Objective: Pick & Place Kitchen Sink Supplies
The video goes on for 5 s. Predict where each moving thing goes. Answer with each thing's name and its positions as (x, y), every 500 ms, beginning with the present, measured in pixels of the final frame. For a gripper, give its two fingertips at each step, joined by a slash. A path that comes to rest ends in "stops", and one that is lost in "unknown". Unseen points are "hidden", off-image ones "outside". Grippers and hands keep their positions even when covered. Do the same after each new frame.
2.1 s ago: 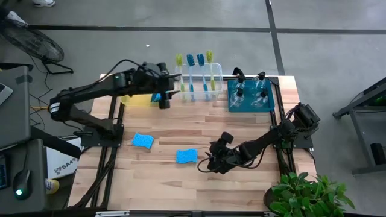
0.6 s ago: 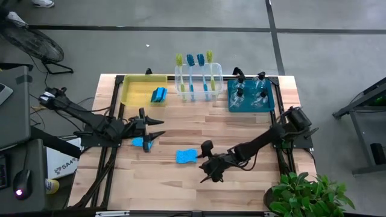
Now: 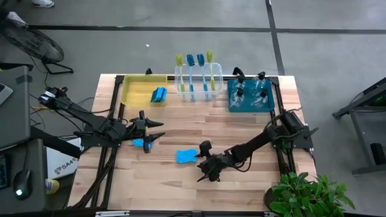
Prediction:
blue sponge: (186, 156) (186, 156) (186, 155) (185, 154) (185, 151) (184, 141) (183, 132) stops
robot's left gripper: (163, 124)/(165, 132) (163, 124)/(165, 133) (163, 125)/(165, 133) (164, 128)/(165, 136) (164, 128)/(165, 136) (165, 125)/(166, 133) (167, 124)/(169, 130) (171, 122)/(173, 127) (173, 124)/(174, 129) stops
robot's right gripper: (197, 165)/(195, 157) (195, 164)/(193, 155) (195, 160)/(194, 155) (194, 158)/(194, 158) (194, 154)/(194, 154) (193, 141)/(193, 141) (191, 137)/(191, 137) stops

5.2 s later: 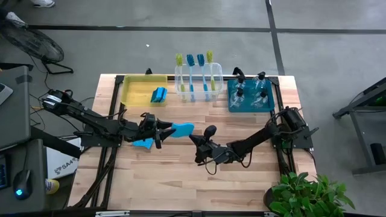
blue sponge: (182, 130) (181, 128) (181, 127) (176, 118) (161, 99) (148, 86) (143, 87) (145, 90) (148, 93) (150, 94) (151, 95)
robot's left gripper: (174, 124)/(176, 129) (175, 128)/(175, 129) (175, 128)/(175, 129) (169, 116)/(169, 116) (153, 99)/(153, 99) (141, 84)/(141, 84) (138, 82)/(138, 82) (142, 85)/(142, 85) (145, 86)/(145, 86) (146, 89)/(146, 89) (150, 92)/(150, 92)
robot's right gripper: (190, 136)/(190, 136) (190, 136)/(190, 136) (189, 139)/(190, 138) (195, 137)/(200, 130) (195, 138)/(201, 131) stops

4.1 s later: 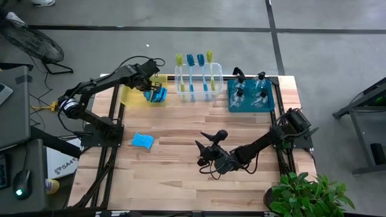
robot's left gripper: (146, 87)/(146, 87) (147, 89)/(147, 89) (150, 92)/(151, 92) (152, 91)/(156, 92) (151, 87)/(156, 88) (151, 96)/(155, 99) (140, 111)/(143, 115) (136, 130)/(140, 133) (136, 133)/(140, 135) (143, 138)/(146, 141) (144, 144)/(145, 148)
robot's right gripper: (196, 140)/(201, 133) (196, 141)/(201, 134) (196, 141)/(201, 134) (196, 142)/(200, 135) (197, 142)/(201, 135) (196, 145)/(200, 137) (195, 149)/(198, 141) stops

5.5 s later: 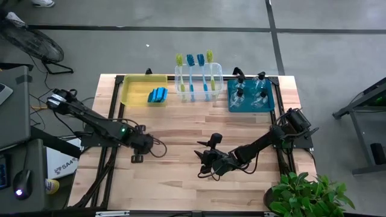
blue sponge: (143, 140) (144, 140) (144, 139) (146, 140) (157, 139) (157, 125) (157, 111) (154, 98) (147, 92) stops
robot's left gripper: (147, 144)/(146, 149) (148, 144)/(147, 149) (149, 143)/(147, 148) (149, 146)/(149, 146) (163, 146)/(163, 146) (165, 136)/(165, 136) (163, 115)/(163, 115) (156, 104)/(156, 104) (149, 95)/(149, 95) stops

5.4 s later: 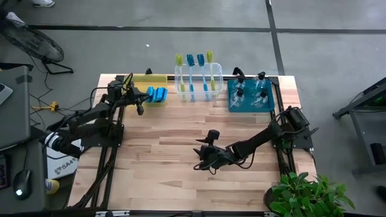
robot's left gripper: (151, 95)/(151, 95) (152, 95)/(152, 96) (151, 94)/(153, 98) (151, 94)/(153, 98) (150, 93)/(152, 98) (148, 94)/(151, 100) (148, 95)/(150, 100) (153, 108)/(154, 115) (155, 123)/(155, 132) stops
robot's right gripper: (194, 148)/(196, 140) (194, 148)/(196, 140) (194, 148)/(196, 140) (194, 149)/(196, 140) (194, 149)/(196, 141) (194, 149)/(196, 141) (193, 152)/(195, 144) (208, 142)/(211, 134) (223, 136)/(226, 130) (229, 134)/(231, 127) (230, 132)/(232, 125)

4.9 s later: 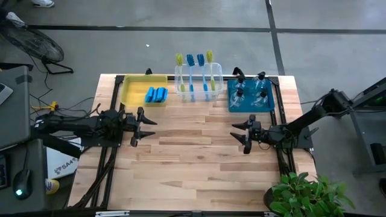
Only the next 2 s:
robot's right gripper: (230, 133)/(231, 126) (232, 132)/(232, 125) (238, 127)/(239, 119) (247, 124)/(248, 117) (247, 120)/(250, 114)

